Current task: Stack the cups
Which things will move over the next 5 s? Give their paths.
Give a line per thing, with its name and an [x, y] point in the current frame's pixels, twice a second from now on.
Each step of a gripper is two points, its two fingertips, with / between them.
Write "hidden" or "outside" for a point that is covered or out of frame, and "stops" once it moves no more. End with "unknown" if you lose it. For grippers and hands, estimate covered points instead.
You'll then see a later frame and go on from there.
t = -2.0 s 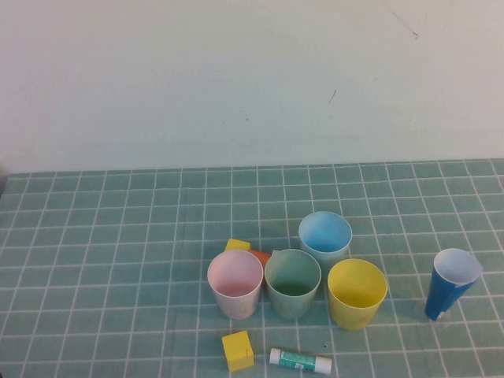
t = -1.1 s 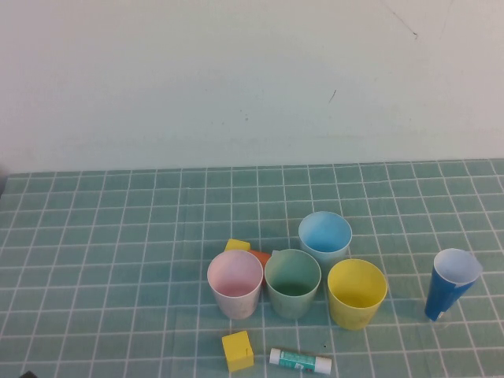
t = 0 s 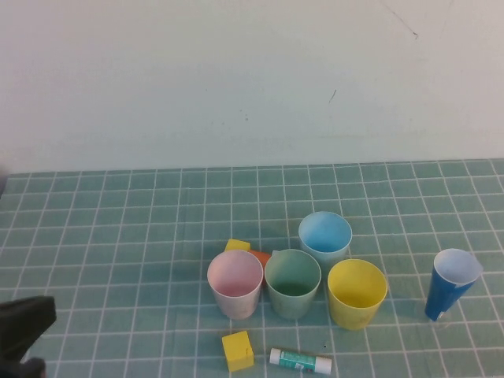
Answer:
pink cup: [235, 283] [235, 283] [235, 283] [236, 284] [244, 281] [261, 271] [277, 262] [290, 270] [295, 276] stops
robot's left gripper: [63, 316]/[63, 316] [124, 268]/[124, 268] [208, 251]/[211, 253] [221, 273]/[251, 288] [231, 285]/[232, 285] [243, 210]/[244, 210] [279, 257]/[279, 257] [287, 259]/[301, 267] [282, 188]/[283, 189] [220, 260]/[220, 261] [171, 318]/[172, 319]
robot's right gripper: outside outside outside outside outside outside outside outside outside outside [470, 139]/[470, 139]

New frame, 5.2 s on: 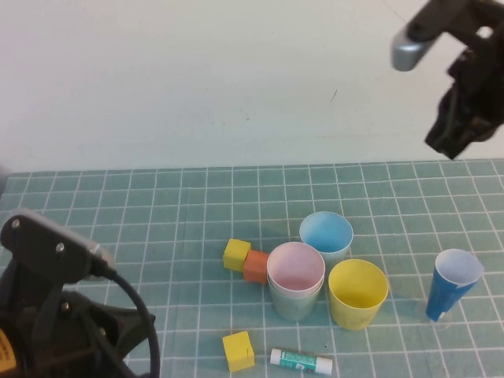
light blue cup: [324, 242] [324, 242] [324, 242] [326, 226] [336, 167] [301, 242] [297, 257] [295, 269] stops
yellow cup: [357, 293] [357, 293] [357, 293] [357, 293] [357, 293] [357, 293] [357, 293] [357, 293] [357, 293] [356, 296] [387, 231]
robot's left gripper: [161, 335]/[161, 335] [158, 345]/[159, 345] [152, 361]/[153, 361] [151, 366]/[151, 367] [152, 368]/[153, 368] [152, 368]/[153, 368] [152, 368]/[153, 368] [152, 368]/[153, 368] [151, 366]/[151, 366] [153, 354]/[154, 354] [152, 356]/[152, 356]
robot's right gripper: [433, 145]/[433, 145] [368, 187]/[369, 186] [337, 239]/[356, 221] [335, 239]/[337, 238] [349, 134]/[350, 133] [308, 219]/[309, 218] [303, 236]/[306, 231] [353, 231]/[366, 216] [364, 281]/[373, 265] [353, 288]/[361, 274] [397, 227]/[398, 226]

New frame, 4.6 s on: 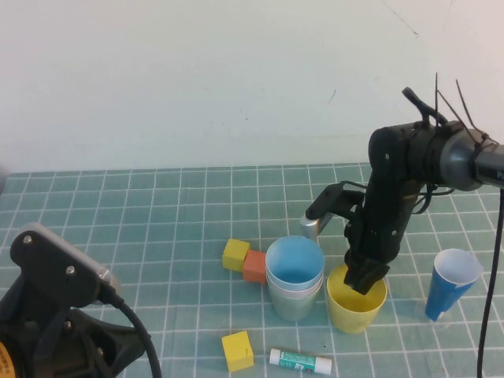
yellow cup: [355, 298] [395, 214] [353, 235] [311, 256] [295, 263] stops
robot's left gripper: [153, 354]/[153, 354] [152, 356]/[152, 356] [147, 375]/[147, 375] outside [145, 369]/[146, 369] [14, 336]/[14, 336] outside stops
robot's right gripper: [358, 292]/[363, 284] [405, 200]/[406, 199] [322, 200]/[323, 199] [325, 225]/[327, 224] [326, 200]/[334, 190] [377, 191]/[377, 191] [462, 311]/[462, 311] [468, 293]/[468, 293] [492, 283]/[492, 283] outside outside

